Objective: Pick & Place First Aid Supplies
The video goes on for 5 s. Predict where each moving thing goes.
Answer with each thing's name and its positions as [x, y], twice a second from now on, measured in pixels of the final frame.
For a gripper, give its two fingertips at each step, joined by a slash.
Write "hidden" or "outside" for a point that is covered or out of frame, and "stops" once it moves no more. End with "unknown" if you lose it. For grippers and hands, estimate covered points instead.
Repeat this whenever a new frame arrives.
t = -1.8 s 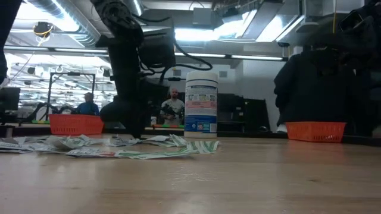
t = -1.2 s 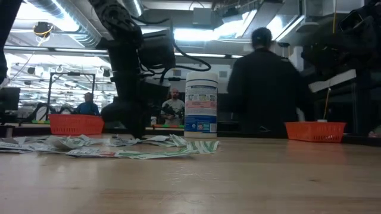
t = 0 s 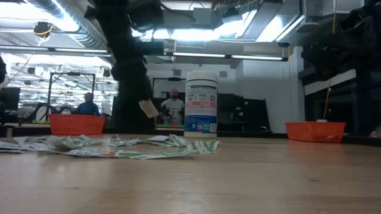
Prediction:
small beige bandage: [148, 108] [114, 88] [91, 87] hidden hidden hidden hidden hidden hidden hidden hidden
robot's left gripper: [147, 99]/[147, 99] [114, 80]/[115, 80] [93, 79]/[93, 79] [82, 81]/[82, 81] [79, 80]/[82, 83] [115, 80]/[118, 80] [123, 70]/[121, 67] [92, 83]/[86, 81] [88, 119]/[78, 122] [87, 129]/[76, 133] [88, 135]/[78, 140]

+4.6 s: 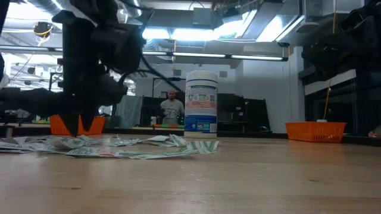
beige bandage strip: hidden hidden hidden [91, 124] [103, 95] [105, 88] [90, 92] [81, 93] hidden hidden hidden
robot's left gripper: [83, 131]/[73, 135] [89, 135]/[79, 140] [81, 141]/[81, 141] [93, 122]/[93, 122] [107, 91]/[107, 91] [109, 87]/[109, 87] [90, 90]/[90, 90] [84, 91]/[85, 91] [83, 90]/[86, 92] [97, 91]/[101, 91] [134, 79]/[136, 77]

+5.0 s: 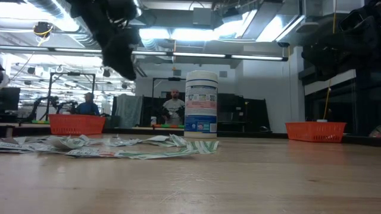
robot's left gripper: [134, 79]/[136, 77] [159, 79]/[159, 78] [166, 117]/[164, 120] [168, 132]/[166, 137] [167, 140]/[165, 144] [165, 143]/[164, 143] [170, 103]/[170, 103] [154, 37]/[154, 37] outside outside outside

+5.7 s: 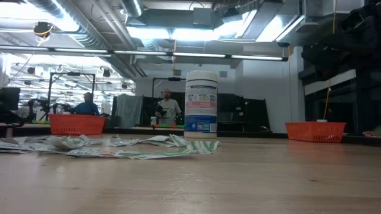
robot's left gripper: outside outside outside [67, 5]/outside [130, 12]/[129, 2] [148, 40]/[149, 36] [157, 84]/[156, 84] [155, 125]/[153, 128] [162, 133]/[161, 136] [162, 138]/[160, 142] [161, 148]/[160, 150]

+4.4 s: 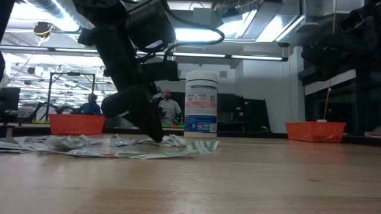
green-striped bandage wrapper: [164, 141] [165, 141] [166, 140] [165, 133] [162, 107] [133, 74] [30, 51] hidden hidden hidden hidden
robot's left gripper: [161, 139]/[160, 142] [162, 144]/[161, 147] [160, 145]/[160, 145] [165, 129]/[165, 129] [160, 90]/[160, 90] [131, 49]/[131, 49] [27, 13]/[26, 12] outside outside outside outside

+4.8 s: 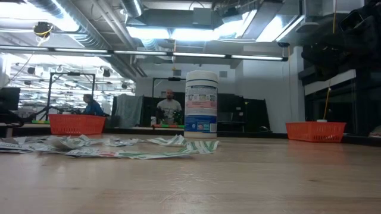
robot's left gripper: outside outside outside outside [93, 64]/[85, 55] [76, 92]/[63, 82] [71, 115]/[55, 115] [71, 131]/[54, 136] [64, 134]/[46, 140] [71, 147]/[54, 155] [58, 152]/[52, 155]

